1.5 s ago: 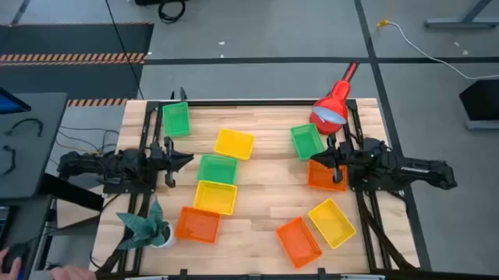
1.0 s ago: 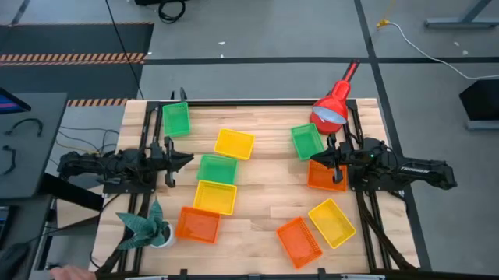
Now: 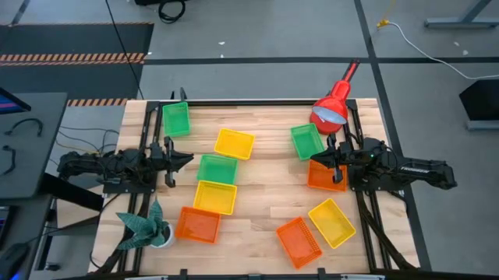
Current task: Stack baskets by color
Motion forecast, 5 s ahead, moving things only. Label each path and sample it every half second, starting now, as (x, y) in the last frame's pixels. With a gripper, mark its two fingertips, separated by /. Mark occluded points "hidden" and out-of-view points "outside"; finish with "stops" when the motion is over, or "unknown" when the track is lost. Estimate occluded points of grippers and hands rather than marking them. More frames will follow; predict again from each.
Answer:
yellow plastic basket: (235, 144) (235, 144) (235, 144) (235, 144) (235, 144) (235, 144) (235, 144) (235, 144) (235, 144) (240, 135) (259, 114)
robot's right gripper: (310, 157)/(310, 157) (321, 145)/(321, 144) (355, 112)/(355, 112) (355, 111)/(355, 111) (277, 135)/(277, 135) (239, 152)/(238, 149) (246, 150)/(240, 143) (254, 151)/(247, 146) (251, 151)/(247, 147) (249, 147)/(248, 147) (263, 123)/(263, 122)

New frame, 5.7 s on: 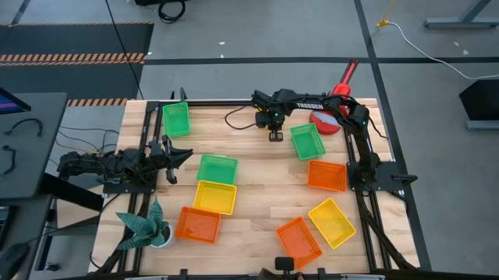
green plastic basket: (176, 119) (176, 119) (176, 119) (176, 119) (176, 119) (176, 119) (177, 119) (178, 119) (179, 118) (180, 118) (198, 120)
robot's left gripper: (193, 151)/(193, 153) (193, 151)/(193, 153) (193, 151)/(193, 153) (193, 151)/(193, 153) (176, 125)/(176, 125) (181, 143)/(181, 143) (178, 138)/(181, 142) (180, 130)/(184, 138) (181, 129)/(184, 135) (183, 127)/(187, 135) (188, 134)/(188, 135)
robot's right gripper: (272, 130)/(272, 129) (270, 129)/(270, 129) (269, 129)/(269, 124) (239, 133)/(240, 127) (245, 96)/(247, 88) (284, 93)/(287, 85) (278, 103)/(281, 95) (278, 102)/(281, 93) stops

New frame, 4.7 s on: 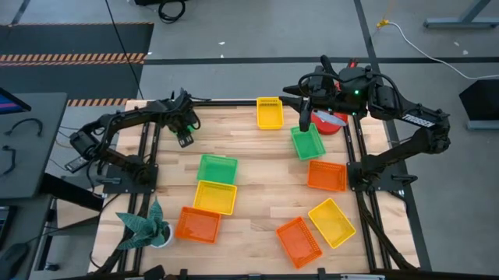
green plastic basket: (180, 118) (210, 121) (239, 124) (246, 116) stops
robot's left gripper: (185, 128)/(187, 133) (202, 136)/(202, 137) (244, 135)/(244, 136) (247, 128)/(247, 129) (252, 120)/(252, 125) (235, 118)/(238, 126) (210, 131)/(215, 135) (205, 172)/(213, 176) (203, 208)/(214, 210) (214, 228)/(225, 231) (217, 229)/(224, 230)
robot's right gripper: (279, 97)/(282, 90) (279, 100)/(281, 92) (279, 100)/(281, 92) (278, 103)/(281, 96) (278, 102)/(281, 94) (278, 101)/(281, 94) (268, 119)/(270, 112) (265, 134)/(266, 127) (260, 141)/(261, 135) (264, 167)/(264, 161) (267, 175)/(267, 168)

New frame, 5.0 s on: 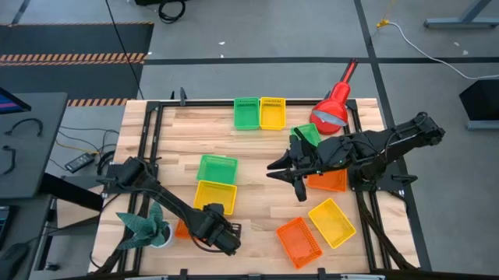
orange plastic basket: (198, 225) (211, 241) (251, 204) (268, 172) (249, 150) (231, 128) (220, 115) stops
robot's left gripper: (217, 229)/(224, 230) (232, 249)/(232, 249) (261, 235)/(261, 235) (263, 161)/(263, 162) (215, 122)/(216, 123) (211, 125)/(211, 125) (220, 127)/(220, 128) (220, 124)/(220, 130) (212, 115)/(215, 122) (214, 111)/(217, 115) (220, 118)/(222, 123)
robot's right gripper: (267, 175)/(267, 168) (294, 160)/(291, 152) (309, 129)/(308, 121) (322, 124)/(321, 116) (300, 110)/(302, 104) (281, 106)/(282, 105) (282, 103)/(282, 102) (280, 105)/(281, 105) (281, 108)/(281, 107) (282, 121)/(282, 121) (293, 188)/(293, 188)

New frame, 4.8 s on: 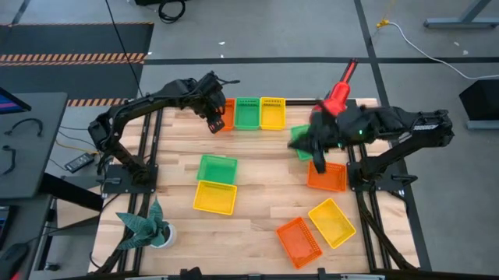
yellow plastic basket: (332, 223) (332, 223) (332, 223) (332, 223) (332, 223) (329, 221) (324, 218) (305, 201) (267, 146) (261, 111) (269, 109)
robot's left gripper: (218, 115)/(220, 120) (220, 125)/(222, 130) (222, 143)/(224, 148) (233, 170)/(235, 175) (230, 183)/(233, 189) (230, 184)/(233, 189) (229, 184)/(232, 189) (224, 170)/(227, 176) (205, 144)/(208, 150) (200, 134)/(204, 140) (200, 132)/(204, 138)
robot's right gripper: (288, 149)/(288, 149) (305, 234)/(304, 232) (344, 252)/(342, 246) (358, 259)/(352, 245) (347, 250)/(342, 240) (341, 240)/(339, 235) (333, 240)/(332, 239) (316, 225)/(316, 225) (266, 166)/(266, 166) (256, 126)/(256, 125) (269, 119)/(269, 119)

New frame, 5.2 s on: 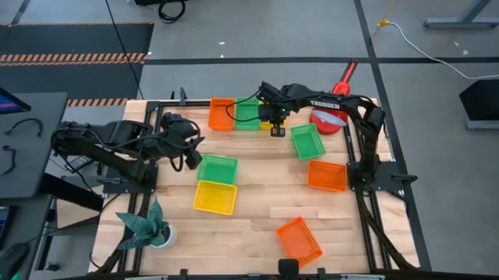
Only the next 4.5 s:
green plastic basket: (218, 170) (218, 170) (218, 170) (218, 170) (218, 170) (218, 170) (218, 170) (218, 170) (219, 166) (225, 156)
robot's left gripper: (200, 131)/(204, 137) (200, 131)/(204, 136) (200, 131)/(204, 136) (200, 131)/(204, 136) (200, 131)/(204, 136) (200, 128)/(204, 133) (189, 133)/(194, 137) (192, 143)/(196, 148) (195, 142)/(199, 146) (196, 139)/(200, 143)
robot's right gripper: (271, 122)/(271, 122) (270, 127)/(270, 126) (270, 132)/(271, 127) (272, 139)/(271, 133) (270, 137)/(270, 131) (247, 158)/(247, 152) (243, 179)/(240, 172) (235, 181)/(231, 174) (236, 176)/(233, 172) (235, 167)/(235, 167)

